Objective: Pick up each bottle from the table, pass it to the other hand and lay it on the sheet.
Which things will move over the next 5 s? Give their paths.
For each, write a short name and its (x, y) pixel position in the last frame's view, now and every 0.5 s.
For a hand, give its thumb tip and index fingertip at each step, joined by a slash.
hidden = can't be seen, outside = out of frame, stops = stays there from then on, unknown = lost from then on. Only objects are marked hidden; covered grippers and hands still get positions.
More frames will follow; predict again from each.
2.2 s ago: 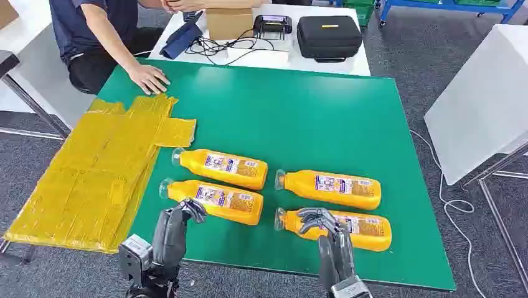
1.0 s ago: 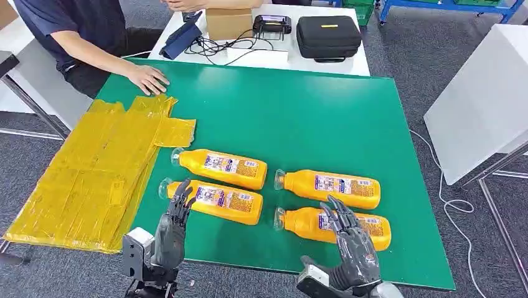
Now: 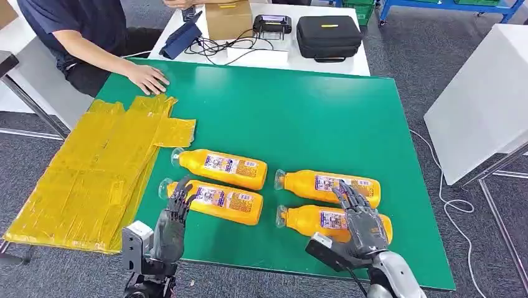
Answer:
orange detergent bottle: (338, 226) (339, 221) (340, 222) (342, 223) (347, 226) (351, 231) (332, 225) (302, 171) (260, 139) (232, 134) (191, 169)
left robot hand: (179, 210)/(187, 177) (182, 209)/(191, 175) (183, 207)/(193, 174) (176, 206)/(186, 174) (170, 210)/(179, 178) (166, 212)/(176, 181) (168, 205)/(177, 172) (206, 189)/(198, 142) (241, 187)/(223, 133) (239, 178)/(215, 130) (219, 179)/(200, 133)
right robot hand: (327, 239)/(334, 189) (333, 239)/(342, 193) (337, 241)/(344, 203) (342, 243)/(350, 203) (351, 246)/(358, 211) (356, 251)/(363, 217) (346, 253)/(354, 209) (312, 201)/(326, 160) (276, 171)/(285, 132) (250, 165)/(255, 126) (222, 197)/(215, 153)

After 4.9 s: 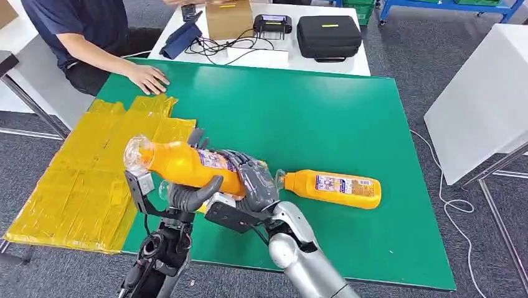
orange detergent bottle: (192, 167) (186, 175) (185, 175) (175, 175) (127, 180) (116, 182) stops
left robot hand: (220, 178)/(199, 129) (214, 184)/(204, 147) (213, 184)/(198, 151) (200, 182)/(182, 151) (137, 197)/(116, 165) (129, 199)/(107, 162) (135, 198)/(113, 156) (138, 197)/(116, 152) (137, 195)/(115, 152) (137, 196)/(118, 154) (133, 194)/(115, 152)
right robot hand: (223, 195)/(215, 151) (219, 205)/(213, 160) (220, 209)/(214, 161) (224, 226)/(227, 170) (257, 227)/(262, 174) (259, 224)/(262, 172) (254, 221)/(253, 168) (251, 218)/(248, 167) (250, 218)/(248, 170) stops
person's right hand: (159, 71)/(169, 83) (159, 71)/(169, 83) (159, 71)/(169, 83) (159, 71)/(169, 83) (153, 29)/(162, 41) outside outside outside outside outside outside

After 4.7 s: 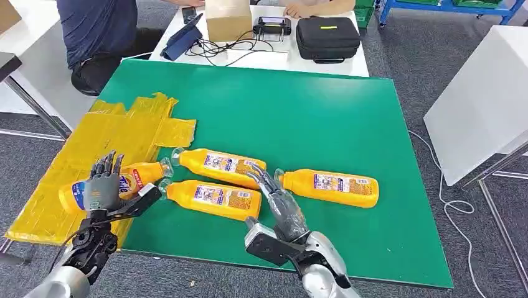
orange detergent bottle: (114, 185) (114, 184) (113, 178) (113, 178) (110, 162) (110, 90) (159, 53) (171, 47) (169, 48) (165, 43) (169, 43)
orange detergent bottle: (214, 199) (214, 199) (214, 199) (214, 199) (214, 199) (213, 200) (207, 203) (206, 204) (206, 211) (205, 216) (206, 199)
left robot hand: (139, 196)/(122, 155) (130, 193)/(111, 151) (125, 160)/(99, 132) (130, 154)/(103, 124) (135, 150)/(107, 119) (137, 151)/(109, 121) (139, 151)/(112, 120) (139, 148)/(113, 117) (138, 148)/(112, 119) (136, 148)/(110, 120) (119, 161)/(106, 140)
right robot hand: (250, 220)/(247, 172) (249, 217)/(248, 171) (244, 216)/(251, 175) (220, 216)/(221, 172) (202, 216)/(199, 172) (206, 217)/(207, 182) (208, 222)/(206, 189) (208, 223)/(205, 190) (213, 230)/(209, 196) (215, 233)/(212, 201) (220, 220)/(221, 188)
person's right hand: outside outside outside outside (92, 152)/(89, 178) (97, 90)/(101, 112) (156, 69)/(167, 82) (129, 20)/(138, 28) (161, 53)/(177, 58) (165, 53)/(179, 55) (168, 54)/(183, 57)

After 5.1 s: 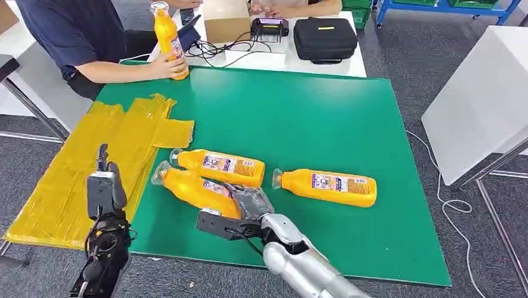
orange detergent bottle: (206, 195) (245, 157) (220, 138) (218, 139) (183, 152) (151, 165) (143, 177) (139, 184) (127, 180) (110, 173) (103, 170)
left robot hand: (115, 165)/(105, 145) (118, 200)/(105, 157) (163, 175)/(151, 145) (175, 181)/(154, 145) (173, 175)/(153, 140) (168, 170)/(151, 138) (164, 176)/(148, 146) (160, 184)/(146, 153) (150, 180)/(129, 153) (136, 173)/(105, 152) (130, 172)/(96, 152)
right robot hand: (221, 216)/(224, 184) (257, 196)/(263, 154) (235, 175)/(241, 136) (233, 175)/(238, 137) (205, 188)/(203, 145) (182, 200)/(174, 154) (179, 209)/(172, 162) (177, 216)/(170, 168) (189, 208)/(189, 162) (208, 195)/(218, 150) (224, 187)/(240, 143)
person's right hand: (169, 54)/(184, 58) (153, 39)/(176, 52) (156, 36)/(175, 49) (155, 40)/(173, 47) (156, 38)/(174, 44) (157, 36)/(174, 41) (157, 39)/(174, 42) (154, 35)/(173, 43) (156, 35)/(173, 43) stops

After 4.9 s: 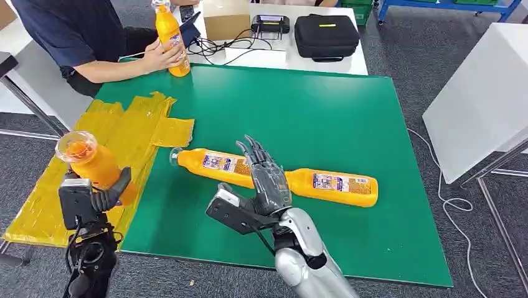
orange detergent bottle: (100, 169) (115, 176) (128, 182) (133, 182) (139, 182) (138, 182) (136, 182) (129, 184) (114, 175) (128, 105) (160, 56)
left robot hand: (128, 169)/(91, 151) (139, 184)/(117, 154) (149, 196)/(139, 156) (151, 197)/(141, 155) (153, 198)/(143, 155) (146, 187)/(122, 150) (105, 179)/(72, 146) (52, 190)/(40, 148) (31, 193)/(34, 147) (31, 189)/(34, 146) (31, 185)/(35, 142)
right robot hand: (221, 185)/(238, 142) (235, 193)/(251, 147) (248, 200)/(263, 152) (253, 206)/(267, 158) (259, 212)/(271, 164) (274, 210)/(289, 163) (312, 202)/(332, 158) (336, 196)/(353, 154) (337, 199)/(345, 159) (339, 200)/(345, 166) (341, 199)/(346, 167)
person's right hand: (158, 38)/(176, 42) (159, 37)/(175, 42) (157, 34)/(172, 38) (147, 17)/(160, 20) (137, 0)/(147, 2) (142, 0)/(151, 1) (135, 35)/(140, 42) (121, 115)/(113, 134) (110, 156)/(89, 181) (123, 98)/(120, 117) (156, 72)/(171, 88)

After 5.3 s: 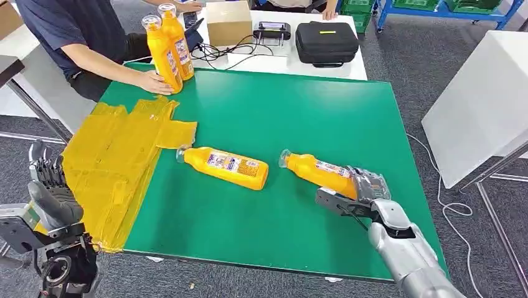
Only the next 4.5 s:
orange detergent bottle: (331, 176) (323, 161) (264, 139) (208, 122) (177, 113) (145, 146) (132, 157) (130, 159) (126, 161) (112, 173)
left robot hand: (32, 183)/(38, 141) (58, 194)/(65, 154) (119, 183)/(106, 137) (155, 172)/(134, 123) (163, 153)/(140, 116) (141, 152)/(120, 109) (131, 156)/(111, 109) (130, 157)/(114, 117) (128, 159)/(116, 123) (121, 169)/(99, 137)
right robot hand: (342, 198)/(347, 167) (339, 192)/(345, 153) (289, 176)/(295, 131) (241, 163)/(241, 114) (214, 153)/(214, 106) (188, 182)/(183, 134) (179, 193)/(173, 143) (178, 194)/(172, 146) (178, 197)/(169, 147) (192, 198)/(193, 139)
person's right hand: (158, 73)/(172, 89) (149, 66)/(155, 84) outside (149, 0)/(158, 4) (132, 0)/(139, 7) (125, 0)/(132, 5) (127, 0)/(135, 7) (136, 50)/(144, 55) (135, 54)/(144, 59) (117, 52)/(128, 58)

